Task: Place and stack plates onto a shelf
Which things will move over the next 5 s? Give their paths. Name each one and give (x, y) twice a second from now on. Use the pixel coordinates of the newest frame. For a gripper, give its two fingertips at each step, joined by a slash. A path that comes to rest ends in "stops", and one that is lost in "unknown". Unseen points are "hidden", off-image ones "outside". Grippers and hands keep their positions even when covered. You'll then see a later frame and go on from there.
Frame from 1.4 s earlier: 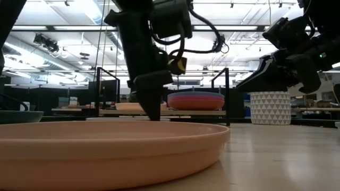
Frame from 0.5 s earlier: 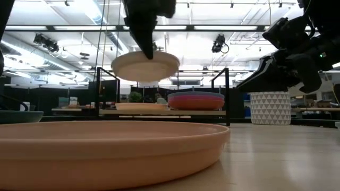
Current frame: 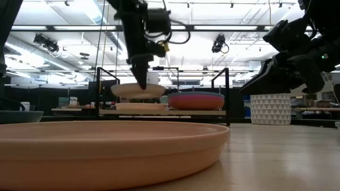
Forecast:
cream plate: (138, 91) (139, 96) (140, 101) (140, 104) stops
dark green plate: (5, 118) (5, 118) (5, 118) (5, 118) (5, 118) (5, 118) (5, 118) (5, 118) (5, 118) (2, 118) (7, 100)
robot's left gripper: (145, 89)/(145, 89) (147, 97)/(147, 97) (145, 97)/(147, 98) (144, 95)/(146, 97) (143, 86)/(145, 88) (89, 86)/(90, 82) (32, 79)/(27, 78) (17, 62)/(19, 51) outside outside outside
robot's right gripper: (240, 93)/(239, 92) (241, 94)/(240, 93) (241, 94)/(240, 93) (241, 94)/(240, 92) (240, 92)/(238, 90) (226, 83)/(225, 81) (210, 72)/(209, 71) (210, 76)/(208, 75) (208, 73)/(207, 72) stops

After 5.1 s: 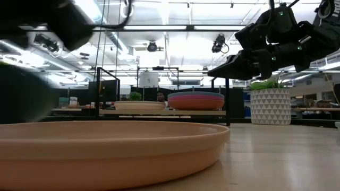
dark green plate: (8, 95) (82, 84) (156, 72) (187, 77) (197, 88) (197, 95) stops
salmon pink plate: (96, 152) (96, 152) (96, 152) (96, 152) (96, 152) (96, 152) (96, 152) (96, 152) (96, 152) (96, 152) (105, 141)
robot's left gripper: outside (82, 54)/(82, 54) (143, 71)/(143, 71) (158, 81)/(158, 81) (172, 91)/(171, 91) (172, 91)/(169, 92) (174, 75)/(169, 78) (134, 83)/(126, 78) (69, 71)/(47, 67) (11, 115)/outside outside
robot's right gripper: (208, 74)/(207, 74) (227, 87)/(224, 87) (245, 84)/(242, 85) (252, 82)/(250, 82) (253, 87)/(251, 87) (254, 91)/(252, 91) (254, 91)/(252, 91) (239, 79)/(239, 77) (226, 76)/(226, 74) (215, 68)/(215, 67) (213, 69)/(213, 68)

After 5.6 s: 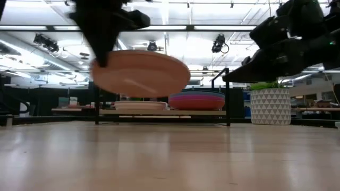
salmon pink plate: (140, 74) (142, 78) (138, 94) (139, 101) stops
robot's left gripper: (102, 68)/(102, 68) (140, 74)/(140, 74) (141, 93)/(141, 93) (140, 94)/(140, 94) (135, 98)/(136, 99) (145, 86)/(146, 86) (187, 64)/(185, 62) (163, 86)/(159, 87) (144, 87)/(141, 87) (137, 103)/(134, 104) (126, 113)/(121, 115)
robot's right gripper: (223, 79)/(221, 80) (246, 85)/(244, 85) (257, 81)/(255, 82) (254, 79)/(252, 80) (243, 78)/(242, 77) (232, 75)/(231, 73) (229, 79)/(228, 77) (239, 81)/(236, 80) (325, 105)/(309, 104) outside/(334, 117) outside

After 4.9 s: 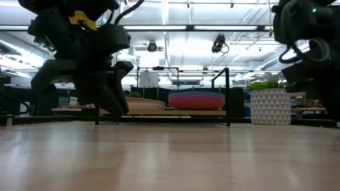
pale green plate: (339, 126) (318, 127) (272, 92) (268, 92) (255, 92) (236, 93) (198, 81) (157, 77) (140, 92) (140, 96) (139, 97)
robot's left gripper: (127, 113)/(123, 115) (139, 97)/(134, 100) (173, 87)/(163, 104) (198, 68)/(193, 88) (224, 76)/(218, 93) (217, 98)/(214, 103) (172, 73)/(170, 76) (152, 79)/(152, 82) (137, 89)/(136, 93) (138, 89)/(137, 93) (150, 91)/(152, 94)
robot's right gripper: outside (312, 122)/(312, 122) (261, 111)/(261, 111) (258, 110)/(258, 110) (257, 110)/(257, 110) (249, 90)/(250, 94) (233, 63)/(234, 66) (235, 75)/(235, 77) (238, 74)/(237, 77) (238, 74)/(237, 77) (240, 72)/(239, 75)

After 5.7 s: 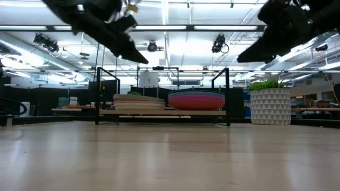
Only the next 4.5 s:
robot's left gripper: (150, 64)/(150, 64) (129, 47)/(128, 46) (104, 44)/(103, 42) (89, 31)/(89, 30) (87, 25)/(87, 25) stops
robot's right gripper: (237, 59)/(236, 61) (248, 59)/(247, 62) (253, 51)/(252, 55) (258, 55)/(257, 59) (260, 63)/(259, 69) stops

